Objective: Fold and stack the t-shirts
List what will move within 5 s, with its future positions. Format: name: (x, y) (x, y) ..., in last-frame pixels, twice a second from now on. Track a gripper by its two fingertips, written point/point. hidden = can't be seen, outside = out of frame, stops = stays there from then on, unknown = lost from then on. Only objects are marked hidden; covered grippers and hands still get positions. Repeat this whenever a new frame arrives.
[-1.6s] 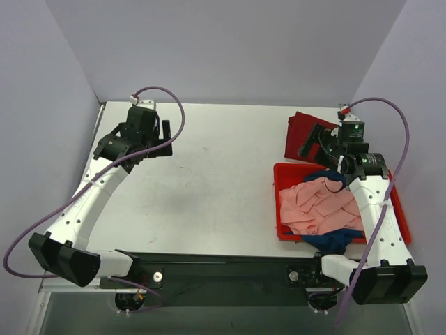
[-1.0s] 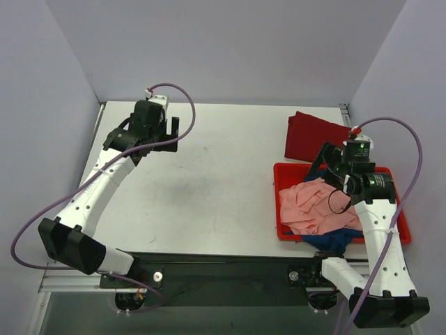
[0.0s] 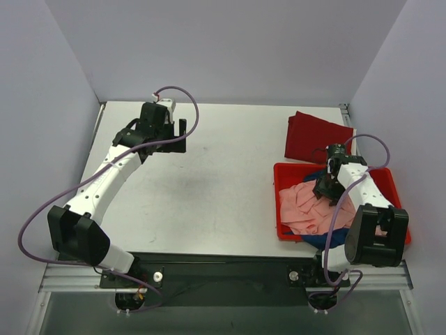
pink t-shirt: (324, 207) (279, 179) (235, 152) (199, 139) (207, 156) (221, 173) (223, 174) (223, 174) (223, 174) (221, 172) (208, 159)
robot's left gripper: (161, 144)/(184, 146) (157, 143)/(180, 142) (142, 137)/(164, 131) (121, 140)/(145, 132) (130, 172)/(150, 163) (148, 198)/(161, 191) (153, 202)/(161, 196) (160, 198)/(160, 198) (152, 171)/(152, 171) (149, 172)/(149, 172) (109, 126)/(109, 126)
robot's right gripper: (320, 199)/(330, 204) (335, 160)/(338, 161) (289, 90)/(292, 90) (234, 91)/(237, 91) (242, 152)/(261, 152) (238, 187)/(256, 185) (243, 199)/(261, 197) (245, 208)/(263, 205) (246, 224)/(259, 219) (255, 226)/(257, 225) (260, 153)/(263, 152)

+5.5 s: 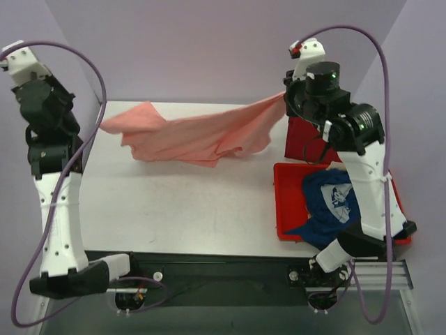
pink t-shirt: (199, 135) (284, 163) (279, 176) (277, 177) (263, 175) (226, 170) (224, 170) (224, 170) (224, 170) (225, 166) (220, 137)
robot's left gripper: (43, 76)/(43, 76) (63, 70)/(63, 70) (221, 160)/(231, 163) (246, 177)/(257, 180) (226, 175)/(239, 175) (186, 152)/(200, 151) (178, 170)/(190, 171) (182, 199)/(191, 200) (183, 203)/(189, 204) (177, 192)/(177, 192) (125, 97)/(125, 97)
robot's right gripper: (286, 96)/(289, 95) (293, 88)/(297, 87) (289, 133)/(292, 133) (298, 145)/(301, 145) (288, 152)/(291, 152) (257, 161)/(259, 161) (256, 161)/(258, 161) (254, 162)/(257, 162) (256, 163)/(259, 163) (268, 159)/(270, 159) (298, 109)/(301, 109)

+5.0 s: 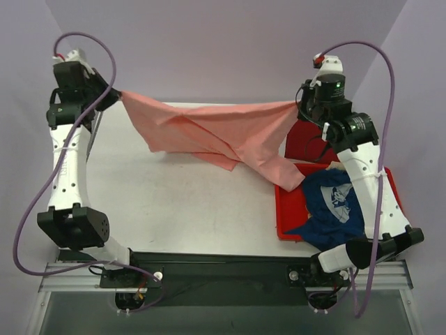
pink t-shirt: (220, 135) (203, 131) (183, 112) (176, 76) (172, 103) (188, 163) (184, 179) (181, 178) (178, 177) (180, 169) (183, 161)
robot's left gripper: (120, 93)/(120, 93) (60, 50)/(60, 50) (110, 52)/(110, 52) (89, 25)/(89, 25) outside (114, 55)/(123, 45) (145, 127)/(164, 120) (127, 171)/(146, 161) (133, 183)/(150, 172) (144, 156)/(160, 149) (144, 148)/(162, 142)
robot's right gripper: (300, 105)/(303, 105) (313, 87)/(316, 87) (276, 85)/(279, 84) (275, 69)/(278, 69) (306, 45)/(310, 45) (263, 77)/(267, 77) (252, 128)/(274, 129) (219, 162)/(237, 161) (238, 166)/(256, 169) (243, 164)/(263, 167) (245, 157)/(266, 159)

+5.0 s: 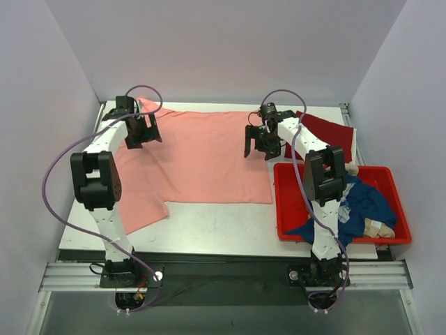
robot's left gripper: (143, 147)/(161, 141) (135, 166)/(153, 158) (133, 160)/(150, 154) (124, 151)/(144, 145) (107, 212)/(125, 197) (118, 224)/(125, 216) (118, 225)/(123, 218) (116, 220)/(119, 216) (114, 217)/(114, 217) (101, 217)/(101, 217) (101, 216)/(101, 216)
robot's right gripper: (245, 157)/(265, 160) (229, 171)/(249, 171) (236, 167)/(257, 167) (237, 159)/(258, 159) (245, 149)/(266, 150) (247, 159)/(268, 161) (247, 160)/(268, 163) (247, 163)/(268, 165) (250, 173)/(270, 175) (247, 197)/(266, 196) (250, 205)/(264, 204)

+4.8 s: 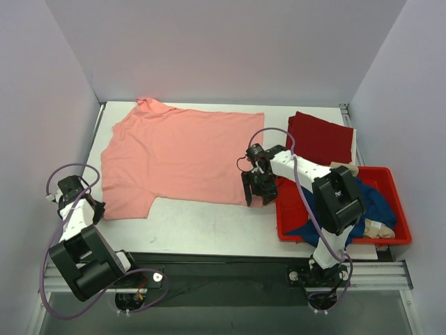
pink t-shirt: (178, 156) (178, 156) (179, 157) (180, 161) (180, 165) (182, 162) (184, 155) (185, 149) stops
robot's left gripper: (101, 216)/(101, 216) (101, 216)/(101, 216) (100, 211)/(100, 211) (95, 212)/(95, 212) (94, 200)/(94, 200) (105, 183)/(105, 183) (110, 156)/(110, 156) (115, 146)/(115, 146) (123, 134)/(123, 134) (118, 129)/(134, 122) (128, 166)/(146, 155)
robot's right gripper: (249, 204)/(264, 203) (252, 204)/(264, 203) (257, 206)/(260, 206) (259, 211)/(261, 211) (261, 214)/(263, 214) (264, 193)/(266, 193) (261, 177)/(263, 177) (268, 165)/(270, 165) (269, 165)/(272, 166) (263, 151)/(279, 156) (240, 149)/(257, 152)

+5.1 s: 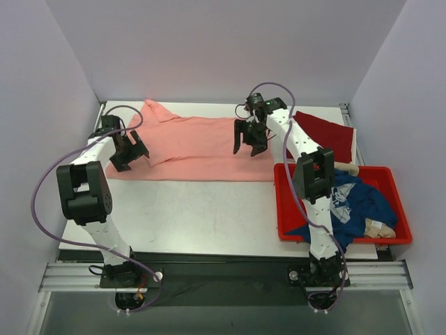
pink t-shirt: (186, 147) (185, 148) (182, 156) (179, 168) (180, 173) stops
robot's left gripper: (131, 168)/(148, 157) (126, 174)/(140, 161) (113, 185)/(126, 169) (101, 197)/(116, 182) (112, 188)/(130, 178) (130, 199)/(138, 194) (132, 195)/(139, 192) (134, 195)/(138, 192) (137, 188)/(137, 188) (145, 175)/(145, 175) (154, 167)/(154, 167)
robot's right gripper: (235, 153)/(252, 155) (236, 168)/(251, 169) (232, 180)/(248, 182) (227, 201)/(243, 200) (224, 191)/(240, 191) (224, 189)/(241, 188) (225, 189)/(241, 188) (225, 188)/(241, 188) (226, 187)/(242, 187) (228, 181)/(244, 182) (230, 178)/(246, 180)

